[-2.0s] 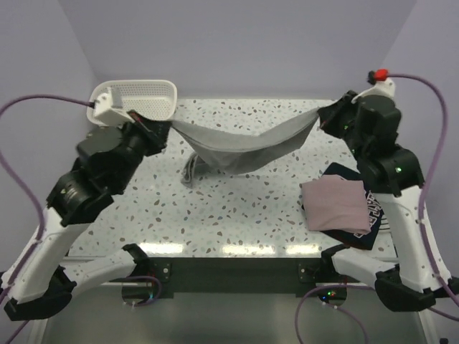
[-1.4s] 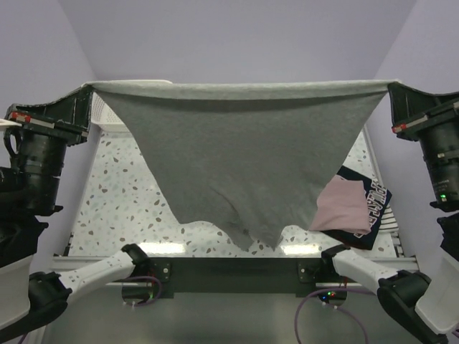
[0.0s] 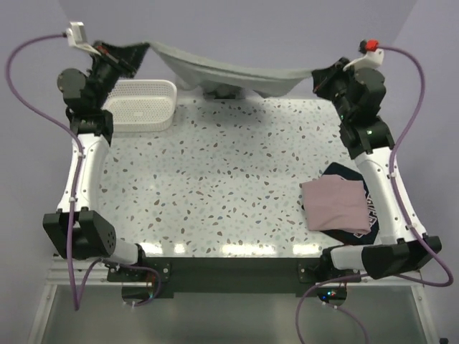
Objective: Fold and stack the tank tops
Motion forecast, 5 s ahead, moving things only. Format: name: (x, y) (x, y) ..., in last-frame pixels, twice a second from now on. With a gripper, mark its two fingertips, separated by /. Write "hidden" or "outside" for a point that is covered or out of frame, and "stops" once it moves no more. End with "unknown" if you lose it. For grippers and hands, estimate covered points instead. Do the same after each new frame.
gray tank top: (228, 76) (234, 147) (232, 168) (236, 174) (237, 176) (237, 176) (237, 176) (237, 176) (237, 176) (239, 177) (242, 177)
robot's left gripper: (147, 44)/(147, 44) (174, 174)/(174, 174) (173, 217)/(173, 217) (172, 229)/(172, 229) (168, 225)/(178, 217) (161, 165)/(170, 159) (135, 127)/(146, 119) (138, 129)/(149, 121) (142, 133)/(152, 126) (149, 146)/(158, 139) (176, 166)/(184, 161)
robot's right gripper: (315, 72)/(315, 72) (297, 194)/(297, 194) (300, 221)/(300, 221) (304, 233)/(304, 233) (303, 225)/(314, 230) (241, 205)/(251, 205) (175, 237)/(180, 235) (170, 240)/(175, 238) (174, 242)/(180, 239) (186, 246)/(186, 246) (210, 259)/(210, 259)

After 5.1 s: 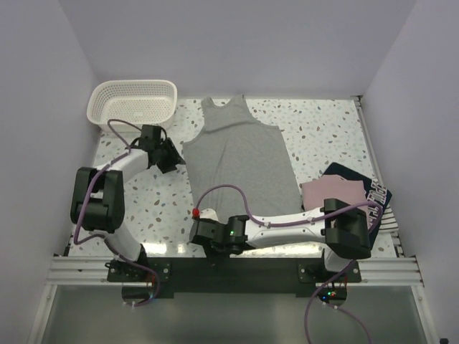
gray tank top: (242, 177) (242, 177) (242, 177) (225, 182) (225, 182) (232, 182) (235, 182) (236, 182) (236, 182) (236, 182) (228, 182)
robot's left gripper: (177, 167)/(184, 162) (179, 156)/(185, 152) (181, 149)/(181, 149) (169, 134)/(169, 134) (171, 124)/(171, 124) (194, 125)/(194, 125) (209, 130)/(209, 130) (215, 133)/(215, 133) (212, 132)/(220, 130) (203, 141)/(203, 141) (194, 140)/(194, 140)
robot's right gripper: (211, 261)/(211, 261) (213, 263)/(213, 263) (212, 264)/(212, 264) (179, 266)/(179, 266) (185, 255)/(185, 255) (212, 252)/(212, 252) (227, 254)/(227, 254) (230, 257)/(230, 257) (233, 252)/(241, 250) (205, 241)/(212, 238) (182, 243)/(188, 240)

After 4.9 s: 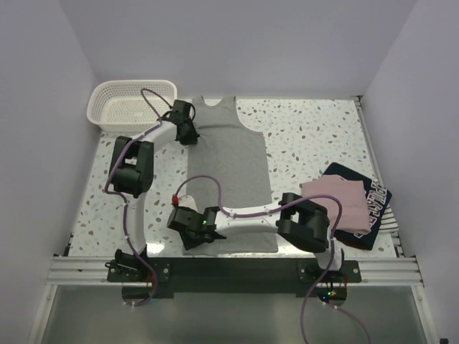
gray tank top: (229, 182) (220, 183) (219, 183) (219, 183) (219, 183) (219, 183) (219, 183) (219, 183) (219, 183) (232, 182) (229, 180)
robot's left gripper: (195, 141)/(195, 141) (187, 126)/(195, 122) (201, 129)/(211, 127) (228, 186)/(237, 187) (241, 212)/(250, 214) (259, 229)/(267, 233) (262, 246)/(271, 251) (262, 251)/(268, 255) (265, 251)/(265, 251) (275, 245)/(275, 245) (253, 247)/(253, 247)
robot's right gripper: (187, 244)/(193, 241) (180, 230)/(190, 226) (236, 138)/(247, 138) (255, 136)/(262, 136) (255, 136)/(262, 137) (259, 138)/(259, 138) (259, 138)/(259, 138) (259, 137)/(259, 137) (260, 137)/(260, 137) (274, 136)/(274, 136) (272, 136)/(272, 136)

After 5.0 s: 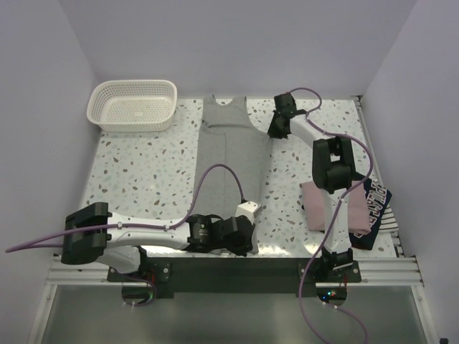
robot's left gripper: (252, 247)/(252, 247) (238, 246)/(238, 246) (223, 249)/(223, 249) (220, 251)/(220, 251) (212, 237)/(224, 238) (185, 224)/(197, 222) (184, 246)/(194, 244) (187, 248)/(193, 246) (192, 251)/(192, 251) (190, 258)/(190, 258) (200, 249)/(200, 249)
robot's right gripper: (272, 136)/(272, 136) (254, 120)/(254, 120) (233, 132)/(233, 132) (225, 131)/(225, 131) (219, 129)/(234, 131) (231, 183)/(245, 184) (242, 234)/(256, 234) (240, 247)/(252, 248) (239, 252)/(240, 252) (253, 258)/(253, 258) (250, 253)/(250, 253)

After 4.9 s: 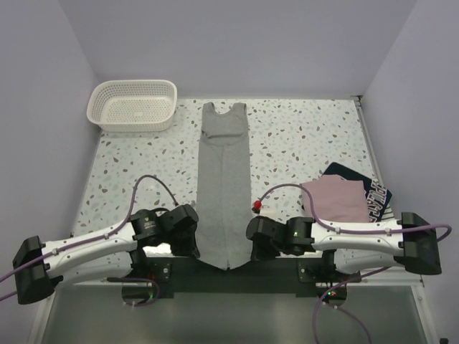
gray tank top: (224, 188) (224, 173) (224, 161) (223, 152) (223, 150) (223, 150) (223, 150) (229, 167) (232, 181) stops
robot's left gripper: (198, 255)/(198, 255) (205, 217)/(205, 217) (206, 180)/(206, 180) (206, 147)/(206, 147) (201, 143)/(210, 139) (197, 143)/(201, 140) (206, 178)/(208, 178) (209, 195)/(210, 195) (206, 219)/(209, 218) (196, 223)/(206, 219) (194, 231)/(204, 228)
robot's right gripper: (253, 258)/(253, 258) (242, 222)/(242, 222) (239, 180)/(239, 180) (239, 151)/(240, 151) (238, 140)/(249, 142) (236, 148)/(249, 149) (233, 158)/(244, 159) (239, 177)/(252, 177) (252, 192)/(267, 192) (251, 210)/(264, 210) (252, 237)/(264, 238)

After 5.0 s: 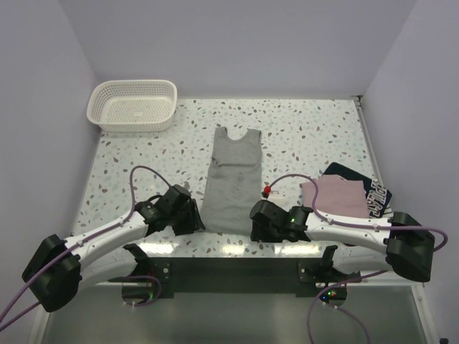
gray tank top: (233, 183) (233, 183) (234, 184) (236, 187) (236, 187) (236, 187) (236, 187) (236, 187) (237, 189) (238, 204) (241, 188)
robot's left gripper: (194, 231)/(204, 228) (195, 233)/(206, 230) (200, 233)/(207, 230) (197, 234)/(206, 231) (197, 236)/(207, 232) (200, 234)/(209, 229) (201, 234)/(209, 229) (205, 236)/(212, 232) (206, 234)/(206, 234) (202, 245)/(202, 245) (211, 199)/(211, 199)
robot's right gripper: (252, 237)/(264, 238) (248, 233)/(261, 235) (253, 237)/(255, 237) (258, 240)/(263, 242) (257, 235)/(270, 239) (257, 233)/(270, 238) (255, 233)/(265, 237) (256, 235)/(262, 237) (259, 237)/(260, 237) (258, 252)/(258, 252) (267, 216)/(267, 216)

